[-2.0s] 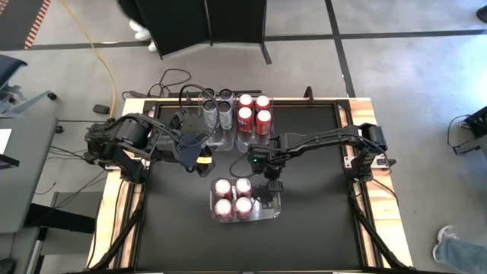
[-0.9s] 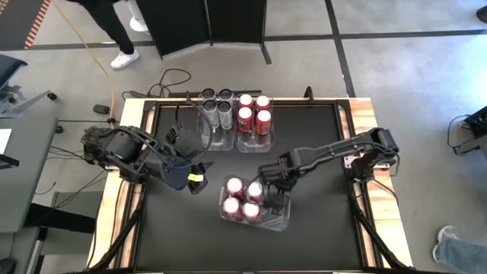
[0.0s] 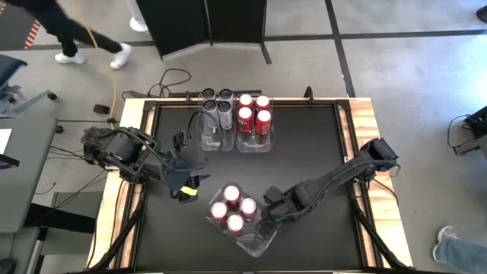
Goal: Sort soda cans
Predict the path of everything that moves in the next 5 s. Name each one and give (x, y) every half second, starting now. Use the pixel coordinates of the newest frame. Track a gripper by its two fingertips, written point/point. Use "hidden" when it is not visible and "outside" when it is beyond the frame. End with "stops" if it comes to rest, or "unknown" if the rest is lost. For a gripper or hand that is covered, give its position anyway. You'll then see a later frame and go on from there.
clear bin of dark red cans: (244, 219) (244, 219) (244, 219) (244, 219) (244, 219) (244, 219) (252, 212) (259, 208) (267, 204) (275, 200) (276, 199)
robot's left gripper: (208, 161)/(210, 176) (207, 155)/(212, 169) (193, 150)/(197, 159) (192, 181)/(192, 181) (193, 237)/(193, 237) (208, 234)/(208, 234) (221, 212)/(221, 212) (231, 190)/(231, 190) (242, 186)/(242, 186) (254, 178)/(254, 178) (252, 175)/(252, 175)
robot's right gripper: (274, 217)/(275, 217) (268, 216)/(278, 207) (278, 191)/(287, 180) (286, 173)/(289, 169) (286, 181)/(286, 180) (297, 184)/(297, 184) (308, 198)/(308, 198) (306, 201)/(306, 201) (298, 193)/(298, 193) (300, 191)/(305, 189) (300, 181)/(306, 178)

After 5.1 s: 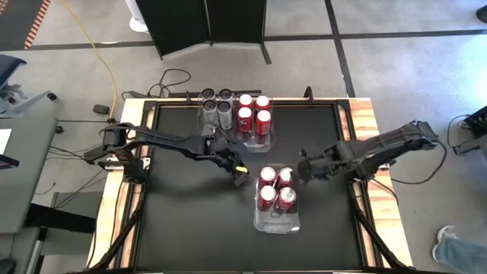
clear bin of dark red cans: (276, 199) (276, 199) (276, 199) (276, 199) (276, 199) (276, 199) (276, 199) (276, 199) (276, 198) (281, 190) (289, 175)
robot's left gripper: (251, 174)/(251, 174) (240, 164)/(240, 164) (232, 160)/(232, 160) (234, 160)/(234, 160) (240, 149)/(240, 149) (238, 144)/(238, 144) stops
robot's right gripper: (299, 177)/(305, 175) (295, 171)/(298, 169) (295, 169)/(298, 167) (281, 163)/(281, 161) (281, 166)/(281, 163) (280, 166)/(280, 164) (278, 165)/(278, 162) (279, 168)/(280, 162) (284, 167)/(284, 166) (292, 158)/(292, 158) (303, 148)/(303, 148)

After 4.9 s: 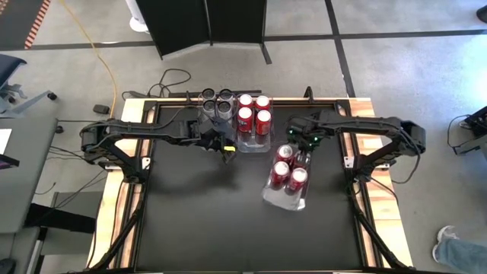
clear bin of dark red cans: (288, 177) (295, 159) (293, 149) (293, 138) (292, 131) (293, 125) stops
robot's left gripper: (235, 143)/(238, 147) (235, 142)/(238, 147) (232, 140)/(235, 144) (230, 138)/(234, 142) (230, 137)/(234, 141) (228, 132)/(232, 136) (227, 131)/(231, 134) (228, 133)/(232, 136) (230, 137)/(233, 141) (231, 139)/(234, 143) (232, 143)/(235, 147)
robot's right gripper: (302, 150)/(302, 150) (307, 134)/(308, 134) (303, 122)/(303, 122) (298, 110)/(298, 110) (293, 102)/(293, 102) (294, 97)/(294, 96) (291, 96)/(295, 92) (300, 86)/(305, 83) (313, 99)/(317, 96) (308, 126)/(309, 126) (303, 126)/(303, 126)

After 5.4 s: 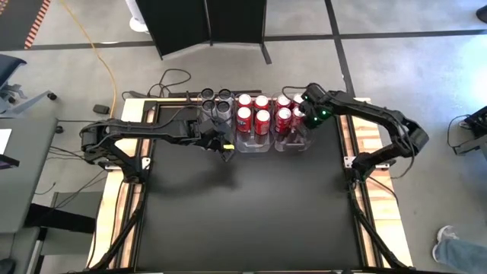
robot's left gripper: (232, 144)/(235, 148) (232, 141)/(235, 144) (232, 143)/(235, 147) (231, 143)/(235, 147) (229, 143)/(232, 147) (228, 138)/(232, 142) (228, 139)/(232, 143) (216, 125)/(220, 129) (211, 123)/(215, 127) (211, 123)/(215, 127) (215, 133)/(218, 138)
robot's right gripper: (302, 127)/(302, 127) (288, 134)/(288, 134) (285, 124)/(285, 124) (285, 126)/(285, 126) (316, 112)/(316, 112) (321, 113)/(321, 113) (318, 112)/(318, 112) (314, 115)/(314, 116) (306, 118)/(306, 118) (303, 115)/(303, 115) (311, 105)/(311, 105)

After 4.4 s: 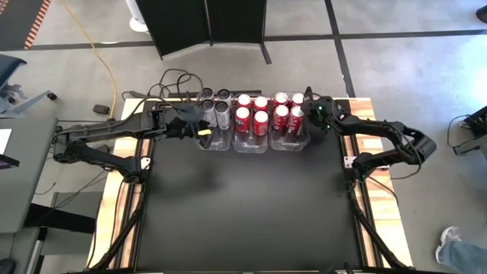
robot's left gripper: (211, 123)/(215, 127) (214, 131)/(218, 136) (232, 153)/(234, 158) (252, 164)/(253, 170) (258, 144)/(260, 150) (256, 147)/(257, 153) (218, 158)/(218, 161) (222, 144)/(222, 146) (227, 140)/(227, 141) (225, 137)/(226, 138) (217, 127)/(217, 127)
robot's right gripper: (303, 116)/(303, 116) (309, 107)/(309, 107) (309, 98)/(309, 98) (306, 106)/(306, 106) (299, 121)/(299, 121) (300, 159)/(300, 159) (303, 159)/(303, 159) (304, 152)/(304, 152) (304, 145)/(305, 144) (300, 145)/(300, 145) (299, 120)/(299, 120)

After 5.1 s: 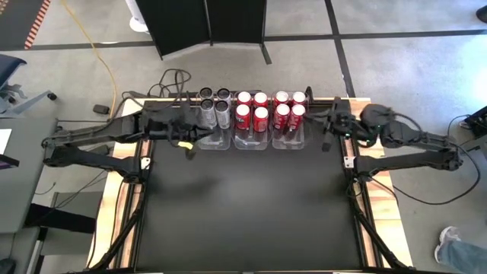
robot's left gripper: (216, 129)/(216, 129) (201, 146)/(201, 146) (201, 154)/(201, 154) (198, 160)/(198, 160) (195, 160)/(195, 160) (193, 162)/(193, 162) (187, 164)/(187, 164) (188, 169)/(188, 169) stops
robot's right gripper: (302, 117)/(302, 116) (311, 143)/(311, 143) (316, 149)/(316, 149) (324, 147)/(324, 147) (323, 145)/(323, 145) (315, 146)/(315, 146) (315, 146)/(315, 146) (310, 151)/(310, 151) (308, 157)/(308, 157) (306, 154)/(306, 154) (307, 152)/(307, 152)

